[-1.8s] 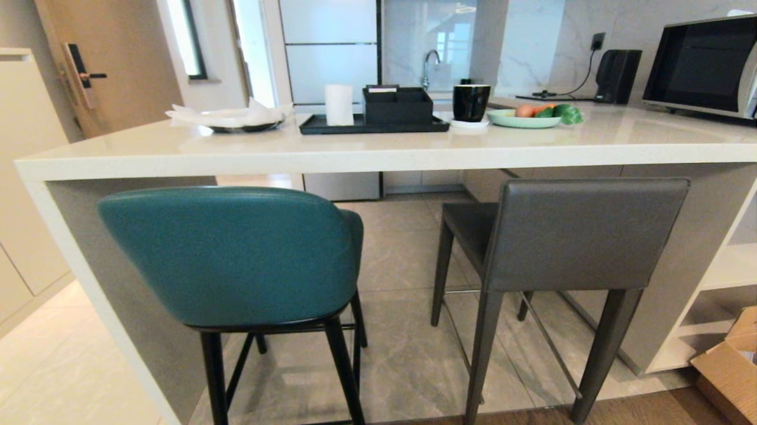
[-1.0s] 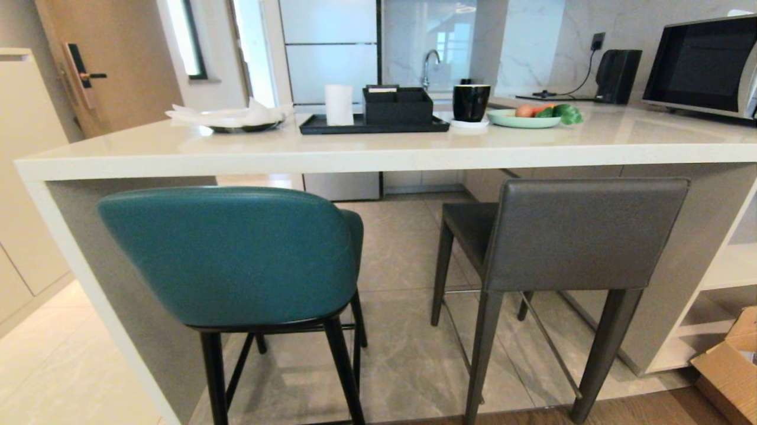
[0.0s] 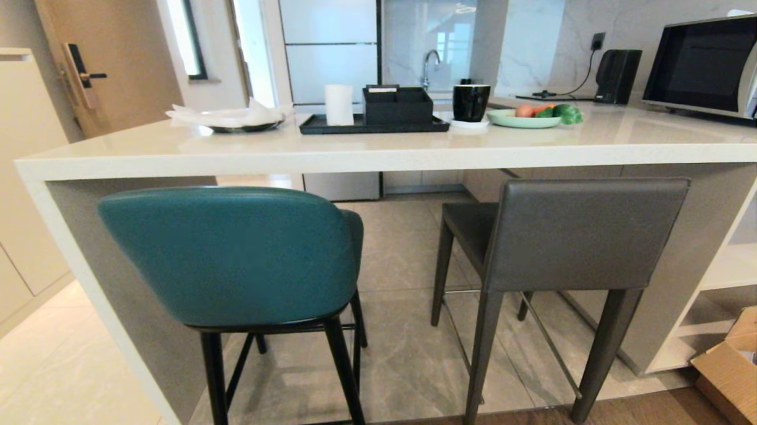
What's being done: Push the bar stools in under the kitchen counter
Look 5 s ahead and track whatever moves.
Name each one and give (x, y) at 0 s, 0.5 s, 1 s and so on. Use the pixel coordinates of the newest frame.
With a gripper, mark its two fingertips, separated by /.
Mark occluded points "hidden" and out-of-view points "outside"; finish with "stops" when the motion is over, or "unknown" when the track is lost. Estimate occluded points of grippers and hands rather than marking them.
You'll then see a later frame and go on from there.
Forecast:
teal bar stool: (254, 301) (284, 301) (314, 302) (342, 302) stops
robot's left gripper: outside outside outside outside outside outside outside outside outside (48, 343)/(51, 343) (187, 263)/(188, 264)
robot's right gripper: outside outside outside outside outside outside outside outside outside outside (614, 226)/(615, 226)

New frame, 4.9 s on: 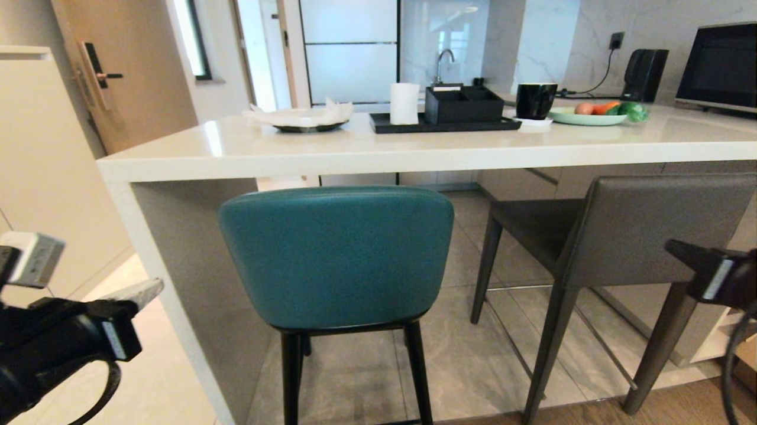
teal bar stool: (343, 302) (343, 302) (343, 302) (343, 302) (347, 302) (353, 301) (353, 295) (354, 279) (355, 268) stops
robot's left gripper: (163, 273)/(165, 273) (213, 254)/(215, 254) (223, 253)/(225, 253) (235, 239)/(236, 239) (249, 232)/(250, 232) (259, 234)/(260, 234) (259, 239)/(260, 240) (262, 237)/(263, 237) (245, 226)/(247, 226) (248, 203)/(250, 203) (261, 206)/(262, 206)
robot's right gripper: (663, 237)/(665, 237) (533, 238)/(534, 238) (498, 239)/(499, 239) (476, 227)/(476, 227) (459, 224)/(460, 224) (449, 227)/(450, 226) (448, 226)/(449, 226) (445, 228)/(446, 228) (470, 217)/(471, 217) (473, 184)/(474, 185) (455, 180)/(456, 180)

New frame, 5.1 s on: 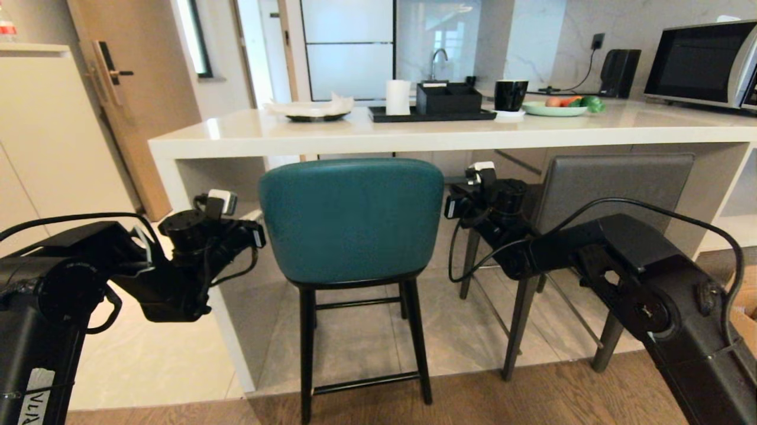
teal bar stool: (355, 268) (351, 269) (348, 269) (345, 275) (348, 282) (347, 292) (346, 301) (346, 308) (345, 315) stops
robot's left gripper: (264, 206)/(266, 206) (276, 203)/(277, 203) (279, 204)/(280, 205) (273, 214)/(275, 215) (274, 222)/(276, 222) (272, 235)/(274, 235) (264, 254)/(265, 254) (248, 254)/(249, 254) (209, 242)/(211, 242) (216, 215)/(217, 215) (244, 234)/(246, 234)
robot's right gripper: (454, 181)/(454, 180) (429, 186)/(430, 185) (423, 186)/(424, 186) (427, 187)/(428, 187) (431, 194)/(432, 194) (430, 198)/(431, 198) (436, 221)/(437, 221) (448, 221)/(449, 221) (497, 198)/(498, 198) (481, 200)/(481, 200) (450, 212)/(451, 212)

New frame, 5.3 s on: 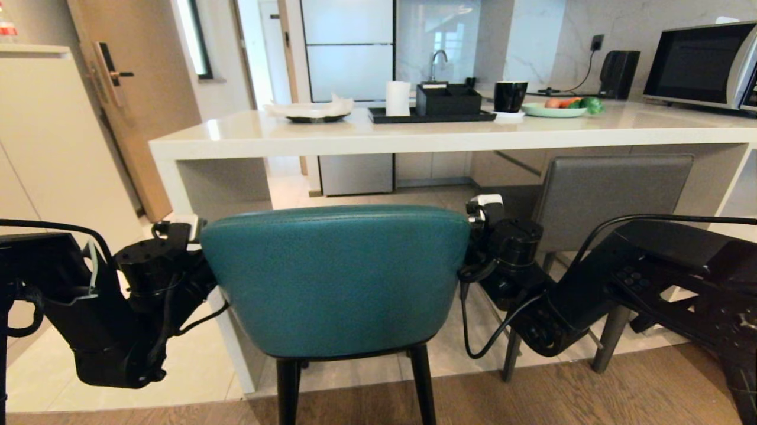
teal bar stool: (342, 321) (340, 324) (342, 325) (342, 325) (343, 327) (343, 334) (340, 341) (335, 344) (332, 346) (330, 349) (331, 353)
robot's left gripper: (244, 236)/(245, 236) (244, 240)/(246, 240) (249, 237)/(250, 237) (252, 230)/(254, 230) (256, 242)/(258, 243) (256, 250)/(258, 250) (255, 256)/(257, 256) (248, 266)/(249, 266) (246, 268)/(247, 269) (247, 274)/(249, 275) (248, 276)/(250, 276)
robot's right gripper: (447, 215)/(448, 215) (447, 217)/(448, 217) (447, 217)/(448, 217) (446, 215)/(447, 215) (446, 217)/(447, 216) (446, 226)/(447, 226) (443, 244)/(444, 244) (433, 240)/(434, 240) (429, 245)/(430, 245) (431, 250)/(432, 249) (434, 256)/(435, 256)

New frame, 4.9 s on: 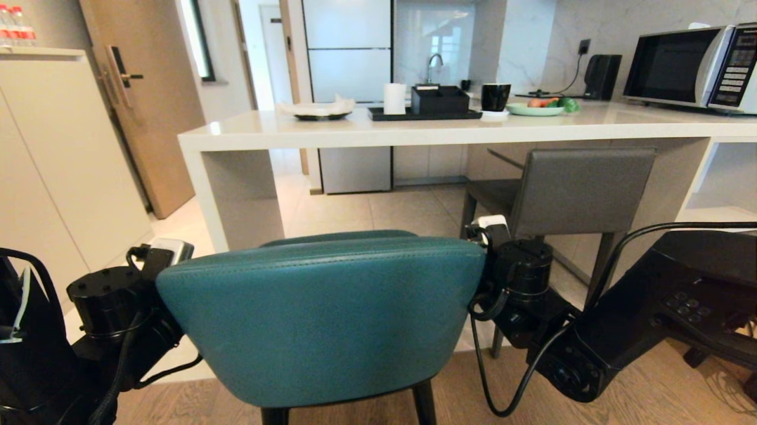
robot's left gripper: (248, 276)/(250, 276) (237, 270)/(239, 271) (187, 257)/(189, 257) (122, 250)/(124, 250) (71, 222)/(73, 222) (2, 300)/(2, 302) outside outside outside outside outside
robot's right gripper: (434, 256)/(435, 256) (439, 248)/(440, 247) (478, 235)/(479, 235) (534, 215)/(535, 215) (630, 194)/(631, 194) outside outside outside outside outside outside

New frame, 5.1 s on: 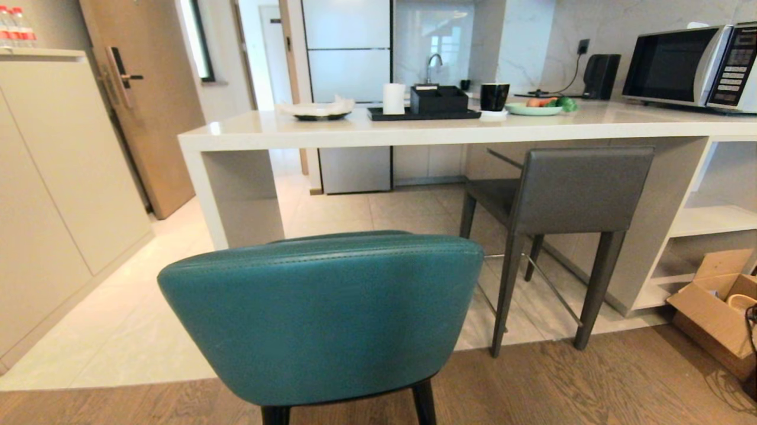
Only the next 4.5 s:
teal bar stool: (330, 353) (330, 353) (330, 353) (334, 341) (334, 327) (299, 327) (240, 327) (193, 323) (156, 321) (126, 319)

